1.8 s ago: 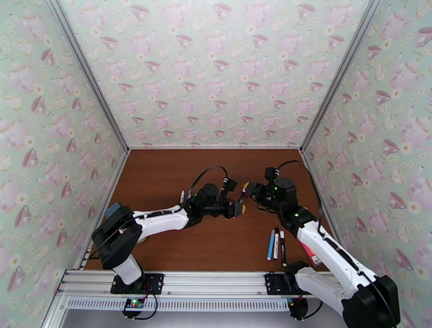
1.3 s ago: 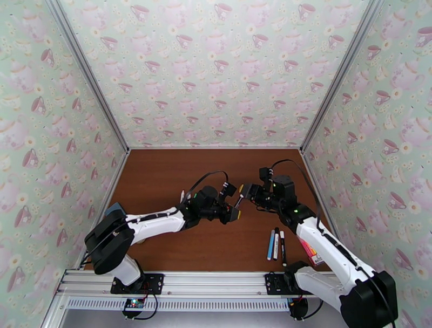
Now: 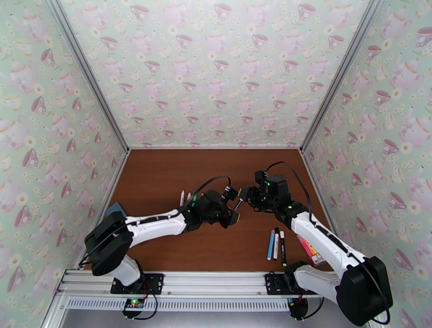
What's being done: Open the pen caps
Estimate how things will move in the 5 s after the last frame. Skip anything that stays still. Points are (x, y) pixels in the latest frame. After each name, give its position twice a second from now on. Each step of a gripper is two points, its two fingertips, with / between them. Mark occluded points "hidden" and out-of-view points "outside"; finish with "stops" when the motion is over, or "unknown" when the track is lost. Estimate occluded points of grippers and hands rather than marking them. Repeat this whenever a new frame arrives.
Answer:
black marker with white tip: (236, 207) (237, 207) (235, 212) (232, 214) (223, 204) (219, 202) stops
white pen cap: (244, 197) (244, 196) hidden hidden hidden hidden (266, 196) (267, 195) (265, 194) (263, 193) (261, 193)
left gripper: (238, 218)/(235, 213) (238, 218)/(235, 213) (237, 223)/(234, 217) (234, 225)/(231, 220) (227, 215)/(224, 210) (224, 212)/(220, 208) stops
right gripper: (239, 193)/(242, 197) (240, 192)/(243, 196) (246, 186)/(249, 190) (252, 182)/(254, 187) (255, 191)/(258, 195) (259, 193)/(262, 196) (263, 194)/(267, 196) (264, 193)/(269, 195) (263, 192)/(267, 195) (260, 191)/(265, 194) (258, 190)/(264, 194)

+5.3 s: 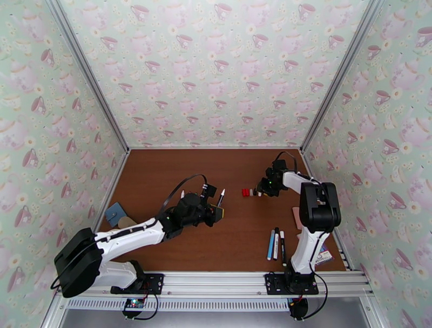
black marker with white tip: (219, 204) (216, 206) (215, 207) hidden hidden hidden hidden (217, 211) (220, 211) (216, 211) (208, 206)
left gripper: (223, 213)/(219, 209) (220, 215)/(217, 211) (219, 217)/(216, 213) (219, 217)/(217, 213) (217, 217)/(215, 213) (217, 217)/(214, 213) (217, 216)/(214, 213) (218, 215)/(215, 213) (223, 216)/(219, 214) (221, 216)/(216, 214) (213, 211)/(208, 209)
right gripper: (257, 190)/(263, 194) (251, 195)/(260, 200) (246, 199)/(257, 206) (243, 204)/(257, 213) (243, 205)/(257, 214) stops

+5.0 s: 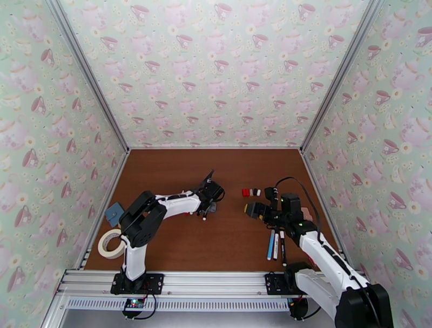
translucent pen cap: (273, 234) (273, 234) (273, 234) (273, 234) (273, 234) (273, 234) (271, 234) (267, 234) (263, 232) stops
left gripper: (213, 211)/(208, 209) (213, 210)/(207, 208) (213, 205)/(207, 202) (225, 197)/(212, 189) (229, 207)/(213, 197) (231, 208)/(213, 198) (229, 210)/(212, 200) (229, 212)/(212, 202) stops
right gripper: (244, 208)/(259, 217) (245, 209)/(260, 218) (245, 208)/(260, 217) (250, 208)/(264, 217) (262, 216)/(273, 224) (267, 225)/(276, 231) (265, 228)/(274, 234) (263, 229)/(272, 234) (260, 226)/(269, 231) (259, 227)/(269, 232) (257, 230)/(266, 234)

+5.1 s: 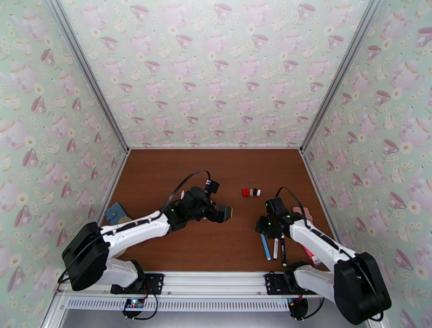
blue highlighter: (265, 245) (261, 245) (255, 237) (242, 219) (235, 211) (232, 206) (232, 206) (232, 208) stops
translucent pen cap: (262, 234) hidden (256, 226) (244, 208) (239, 199) (236, 195) (236, 195) (237, 197) (238, 198) stops
left gripper: (232, 213)/(215, 203) (232, 212)/(215, 202) (230, 210)/(213, 200) (227, 207)/(210, 198) (234, 210)/(220, 202) (237, 209)/(227, 203) (236, 210)/(231, 205) (236, 212)/(232, 207) stops
right gripper: (256, 230)/(265, 235) (255, 233)/(263, 235) (253, 226)/(258, 228) (242, 207)/(245, 210) (238, 197)/(241, 201) stops

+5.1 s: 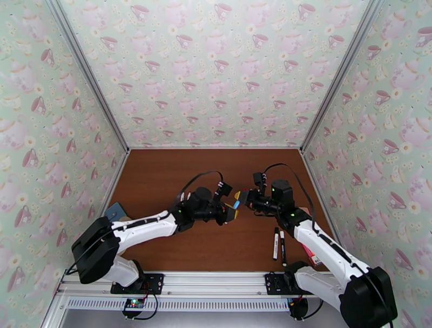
blue highlighter: (232, 211) (230, 221) (223, 213) (216, 205) (215, 207) (214, 209) (215, 210) (215, 207) (216, 206) stops
translucent pen cap: (240, 200) hidden hidden hidden hidden (263, 193) stops
left gripper: (237, 215)/(234, 209) (234, 225)/(231, 220) (228, 217)/(225, 212) (221, 211)/(218, 206) (219, 212)/(217, 207) stops
right gripper: (236, 195)/(239, 200) (247, 180)/(250, 185) (251, 188)/(254, 192) (260, 191)/(263, 194) (260, 191)/(264, 194) (261, 192)/(265, 194) (259, 190)/(265, 194) (259, 188)/(265, 194) (253, 194)/(262, 201) (247, 200)/(259, 208) (243, 203)/(257, 212)

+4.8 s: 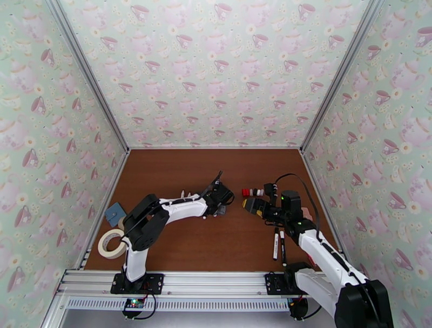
white marker with black cap: (276, 244) (276, 244) (276, 244) (276, 244) (276, 244) (276, 244) (276, 244) (275, 243) (269, 241) stops
left gripper: (222, 212)/(218, 209) (218, 211)/(214, 208) (219, 210)/(213, 207) (222, 207)/(212, 202) (229, 210)/(216, 202) (237, 214)/(220, 202) stops
right gripper: (243, 203)/(257, 213) (244, 202)/(258, 212) (245, 204)/(259, 213) (251, 209)/(265, 218) (259, 217)/(271, 224) (268, 225)/(278, 231) (269, 227)/(278, 232) (267, 226)/(276, 231) (266, 226)/(273, 230) stops

